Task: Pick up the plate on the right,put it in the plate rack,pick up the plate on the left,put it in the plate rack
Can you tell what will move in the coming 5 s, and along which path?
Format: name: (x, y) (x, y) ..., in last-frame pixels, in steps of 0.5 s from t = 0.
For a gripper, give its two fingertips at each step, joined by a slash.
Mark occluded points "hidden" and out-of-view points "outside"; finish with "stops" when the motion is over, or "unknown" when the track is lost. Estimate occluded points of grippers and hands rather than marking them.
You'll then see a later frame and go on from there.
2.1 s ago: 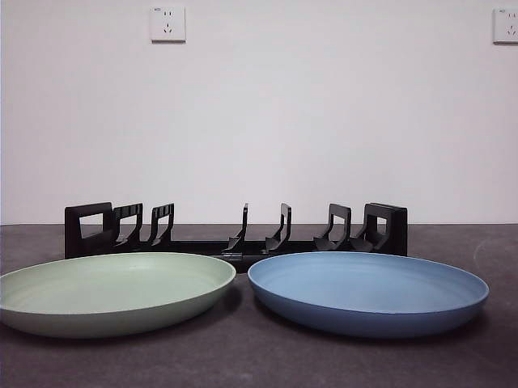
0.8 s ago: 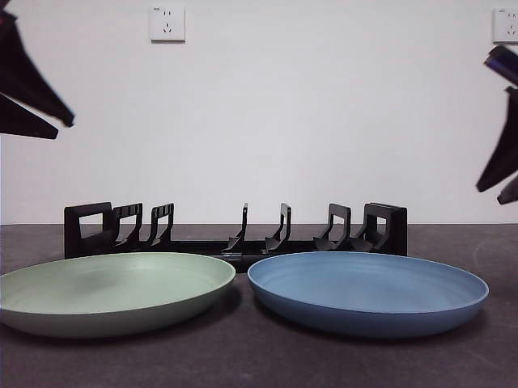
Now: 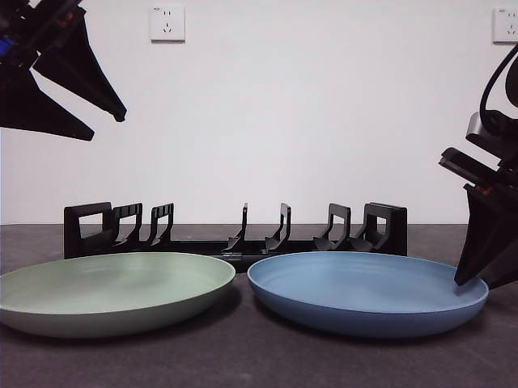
blue plate: (368, 293) (383, 245) (356, 203) (360, 209) (350, 207) (276, 118) (179, 57) (154, 128) (148, 174) (149, 183) (150, 183)
left gripper: (123, 117)/(91, 136) (152, 98)/(127, 116) (257, 87)/(244, 101) (298, 182)/(286, 218) (315, 208)/(310, 231) (302, 93)/(299, 104) (192, 3)/(189, 4) (163, 66)/(161, 71) (162, 117)/(160, 123) (149, 41)/(132, 72) (116, 4)/(89, 13)
right gripper: (457, 282)/(486, 288) (471, 251)/(477, 255) (443, 203)/(448, 207) (447, 199)/(460, 203) (437, 186)/(466, 190) (413, 66)/(439, 81) (406, 35)/(431, 52) (405, 35)/(431, 53) (403, 41)/(428, 59) (312, 104)/(336, 128) (237, 218)/(265, 237)

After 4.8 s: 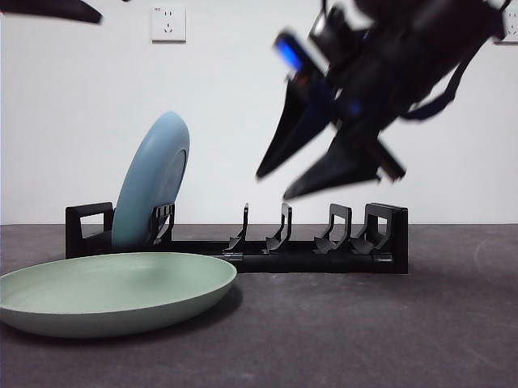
pale green plate: (115, 293) (115, 293) (138, 258) (210, 218) (257, 191) (275, 195) (346, 137) (327, 87) (270, 110) (267, 149) (263, 158)
left gripper: (127, 0)/(100, 19) (104, 10)/(77, 6) (113, 30)/(100, 35) (178, 58)/(165, 68) (241, 141)/(235, 190) (278, 188)/(274, 226) (376, 99)/(370, 114) (350, 22)/(346, 30) (278, 47)/(277, 53) (278, 92)/(277, 98) (278, 112)/(276, 118)
right gripper: (258, 176)/(285, 197) (214, 267)/(241, 283) (251, 241)/(262, 247) (314, 207)/(319, 210) (349, 178)/(355, 182) (361, 162)/(381, 170) (413, 63)/(441, 73) (447, 8)/(477, 19) (449, 11)/(480, 20) (448, 16)/(479, 25) (445, 23)/(476, 32)

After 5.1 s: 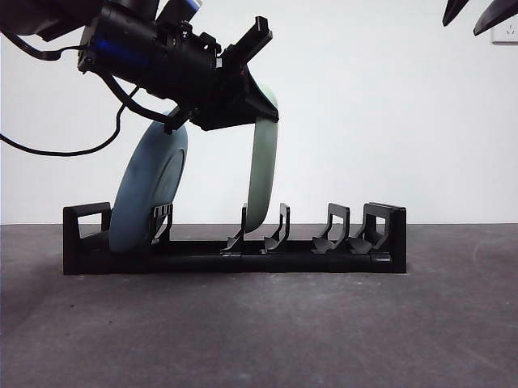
pale green plate: (262, 158) (265, 183) (280, 189) stops
left gripper: (278, 115)/(276, 120) (283, 143)/(281, 149) (299, 131)/(270, 147) outside outside outside outside outside outside outside outside
right gripper: (444, 24)/(475, 34) (444, 25)/(474, 34) (454, 39)/(478, 46) (468, 58)/(474, 62) outside outside outside outside outside outside outside

